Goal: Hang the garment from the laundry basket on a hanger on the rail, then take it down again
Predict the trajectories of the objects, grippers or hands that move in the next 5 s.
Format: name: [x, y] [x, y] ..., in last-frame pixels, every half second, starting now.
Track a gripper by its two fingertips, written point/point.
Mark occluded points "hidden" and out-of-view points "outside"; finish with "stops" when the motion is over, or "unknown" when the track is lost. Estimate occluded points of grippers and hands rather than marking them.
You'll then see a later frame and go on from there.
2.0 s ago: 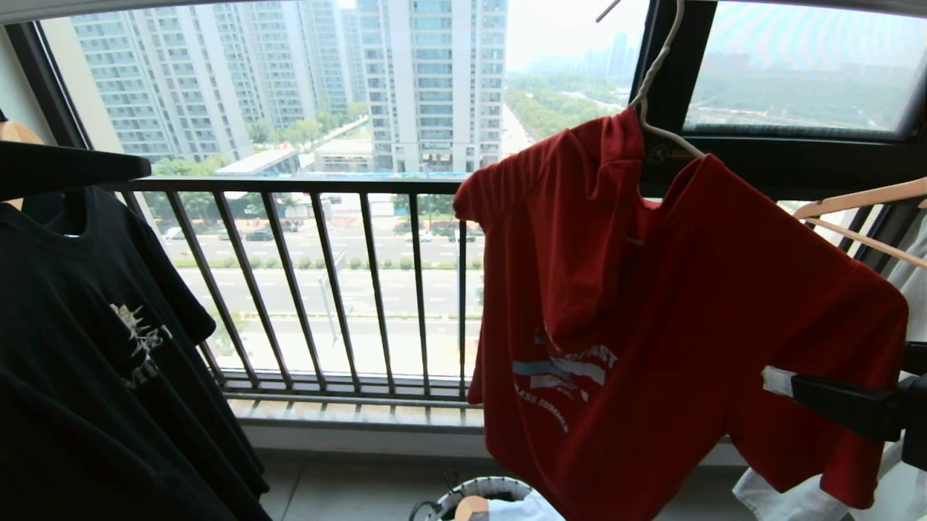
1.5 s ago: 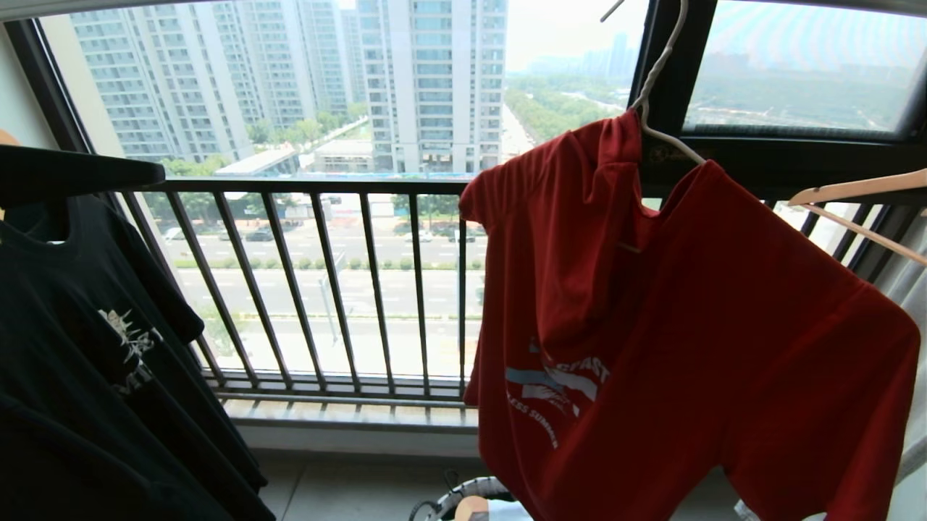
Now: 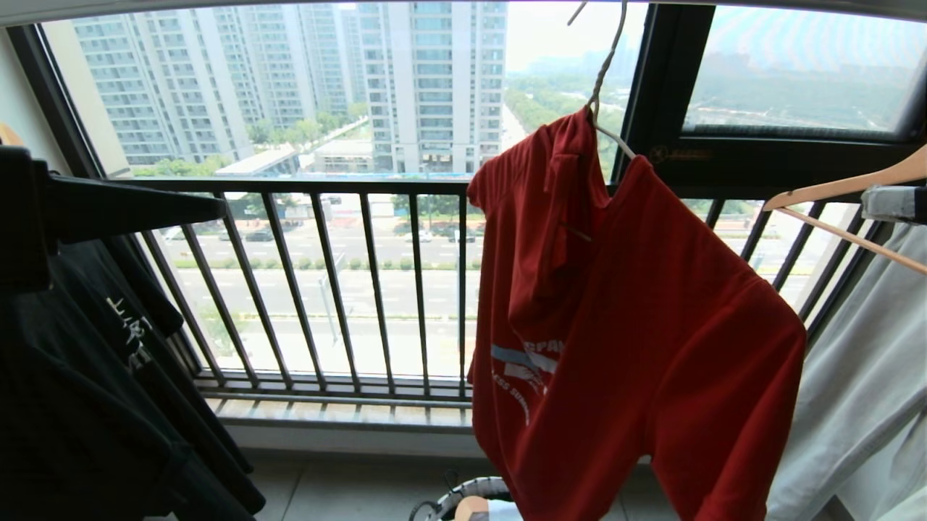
red printed T-shirt: [627, 336] [652, 342] [668, 347] [627, 348] [599, 351] [598, 353] [613, 352] [625, 349] [623, 336] stops
white wire hanger: [603, 177] [624, 180] [640, 182] [618, 180] [598, 178] [594, 177] [608, 180] [616, 181] [604, 177] stops
robot's left gripper: [222, 202]/[224, 202] [230, 205]/[232, 206] [240, 210]/[242, 211] [246, 214]/[248, 214] [240, 210]/[242, 211] [228, 204]/[231, 204] [229, 205]/[231, 205] [228, 205]/[231, 205] [356, 295]/[358, 297] [430, 286]/[433, 287] [442, 229]/[491, 232]
robot's right gripper: [864, 203]/[926, 187] [875, 177]/[920, 176] [752, 219]/[814, 189] [699, 225]/[759, 189] [643, 217]/[706, 174] [577, 267]/[652, 211] [592, 272]/[655, 224] [619, 234]/[624, 231] [630, 233]/[634, 231] [630, 233]/[635, 230] [635, 227]/[639, 224]

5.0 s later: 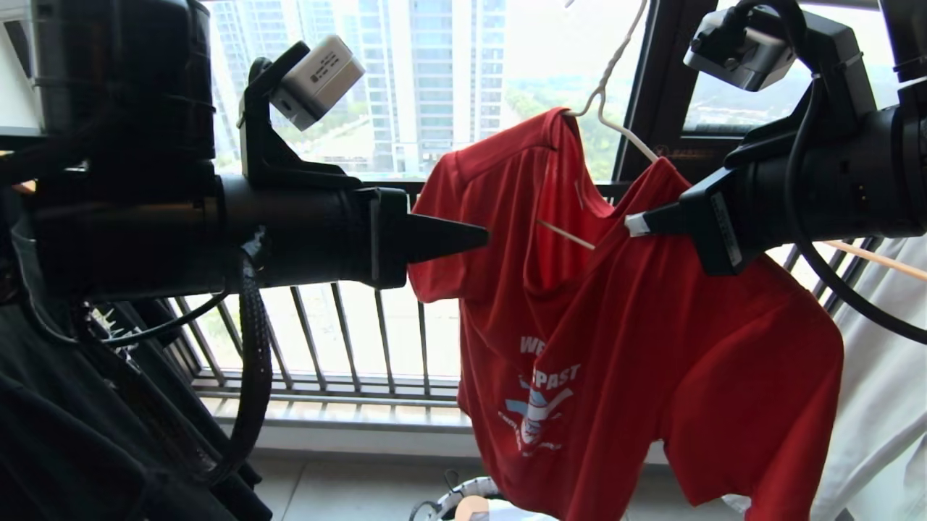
robot's left gripper: [442, 229]/[491, 232] [460, 187]/[532, 184] [472, 198]/[555, 205] [473, 198]/[563, 207] [459, 185]/[548, 193] [452, 180]/[541, 187] [437, 186]/[525, 194] [450, 159]/[498, 160] [474, 128]/[478, 128] [474, 96]/[478, 95] [458, 101]/[497, 97]

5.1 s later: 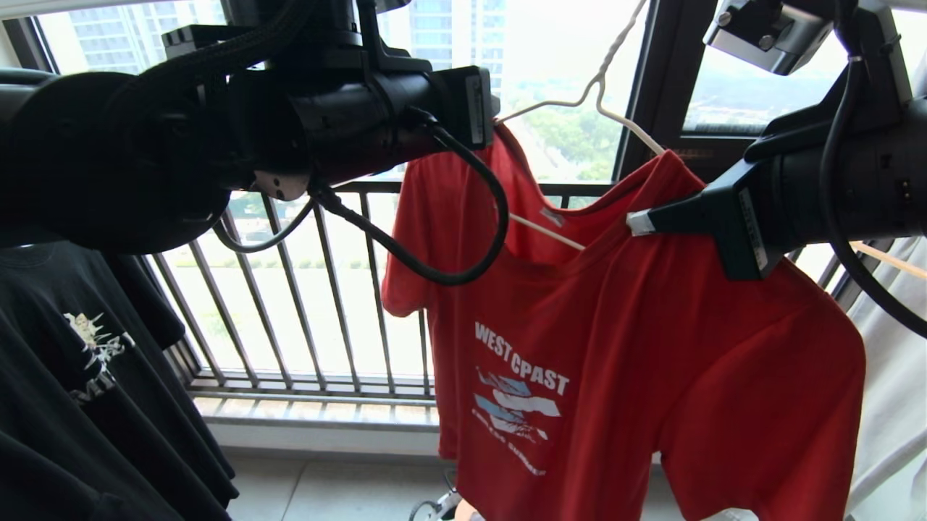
red printed T-shirt: [626, 330] [620, 331] [635, 337] [643, 339] [628, 333] [626, 335] [618, 337] [620, 343] [663, 353] [639, 345] [644, 343]
white wire hanger: [613, 165] [611, 166] [617, 173] [620, 177] [611, 175] [610, 176] [600, 179] [601, 185] [621, 188] [613, 183] [615, 180]
robot's left gripper: [455, 102]/[501, 97] [409, 123]/[472, 118] [337, 118]/[341, 117] [305, 104]/[309, 102] [275, 81]/[278, 79] [268, 74]/[271, 73] [263, 81]/[266, 79] [233, 87]/[236, 85] [227, 132]/[230, 131] [212, 251]/[215, 251] [114, 339]/[117, 338]
robot's right gripper: [636, 225]/[640, 222] [635, 226]/[638, 223] [625, 237]/[655, 215] [658, 301]/[710, 250] [713, 429]/[766, 354] [697, 427]/[716, 399] [716, 448]/[717, 446] [738, 476]/[739, 474] [815, 520]/[838, 459] outside outside

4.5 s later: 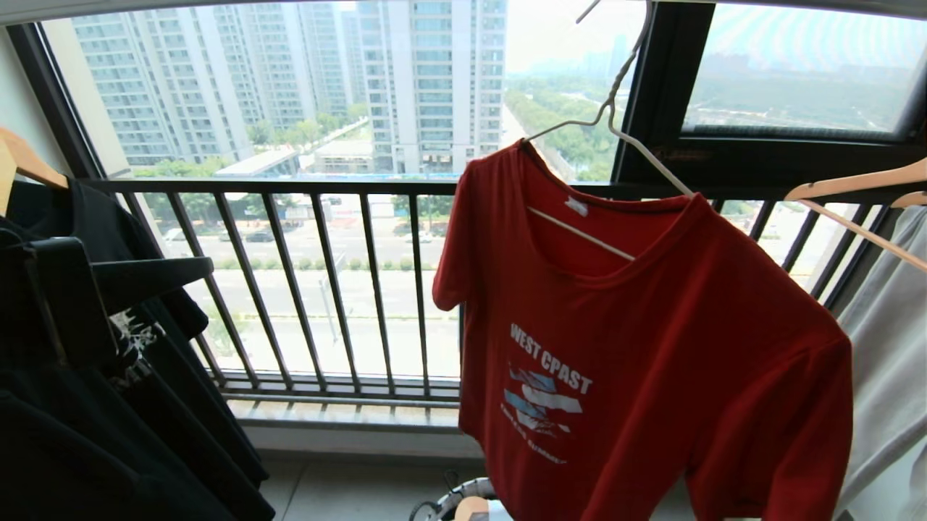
red printed T-shirt: [637, 344] [644, 343] [651, 342] [628, 340] [623, 344] [650, 348] [629, 339] [618, 329] [639, 334] [630, 338] [627, 343]
robot's left gripper: [208, 257]/[212, 257] [101, 343]/[104, 343] outside outside outside stops

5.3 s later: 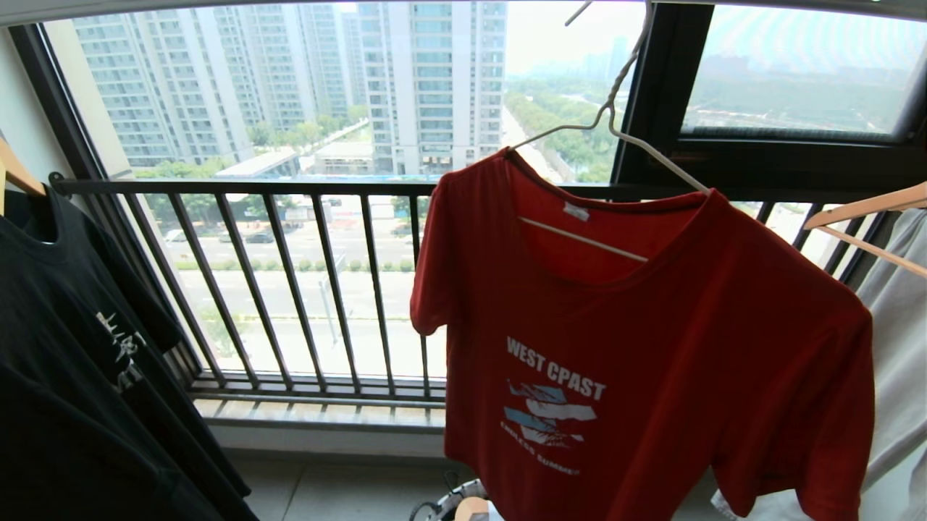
red printed T-shirt: [640, 346] [631, 337] [625, 332] [631, 332] [642, 340] [633, 344] [644, 346] [639, 342] [620, 330] [633, 332] [635, 338]

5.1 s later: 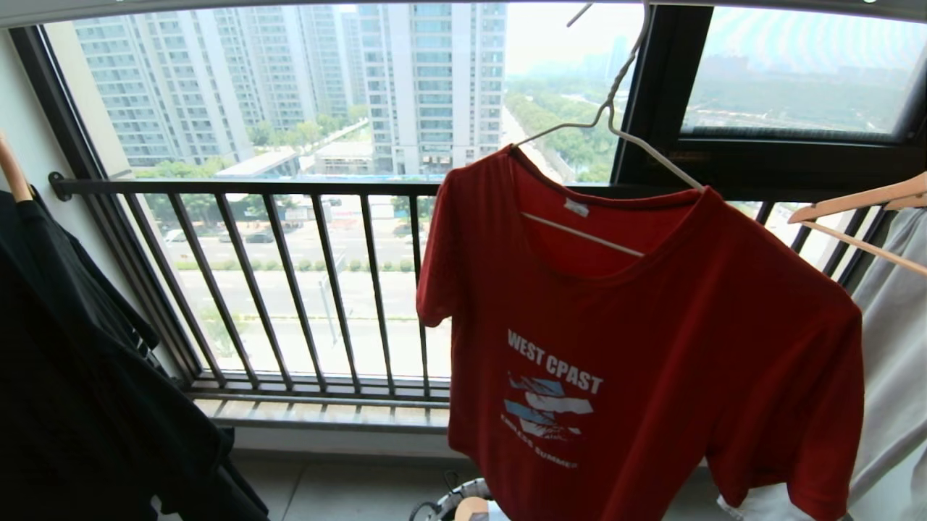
red printed T-shirt: [636, 340] [631, 343] [640, 342] [629, 335] [624, 331] [639, 336] [618, 332] [593, 324] [602, 323] [610, 321] [620, 321]
white wire hanger: [616, 179] [615, 181] [618, 181] [611, 176] [610, 174] [621, 176] [612, 174] [602, 170] [608, 167] [616, 163] [629, 161]
robot's right gripper: outside outside outside [856, 58]/[856, 59] [688, 119]/[707, 119] [600, 146]/[635, 136] [573, 163]/[610, 147] [577, 153]/[580, 151] [579, 153]/[581, 153] [588, 147]/[590, 146] [601, 143]/[603, 142]

